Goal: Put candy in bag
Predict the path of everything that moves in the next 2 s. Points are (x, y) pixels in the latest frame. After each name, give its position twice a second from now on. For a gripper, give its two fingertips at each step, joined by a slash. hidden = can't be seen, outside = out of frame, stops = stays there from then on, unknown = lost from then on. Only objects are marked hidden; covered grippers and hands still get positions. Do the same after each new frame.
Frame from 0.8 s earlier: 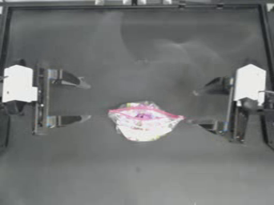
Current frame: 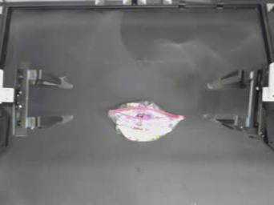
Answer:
left gripper: (72, 86)/(72, 117) (65, 87)/(65, 118) (60, 86)/(61, 117) (57, 85)/(58, 116) (56, 85)/(56, 116)
right gripper: (208, 86)/(204, 116) (209, 87)/(205, 116) (215, 85)/(211, 114) (219, 84)/(216, 114) (223, 84)/(220, 113)

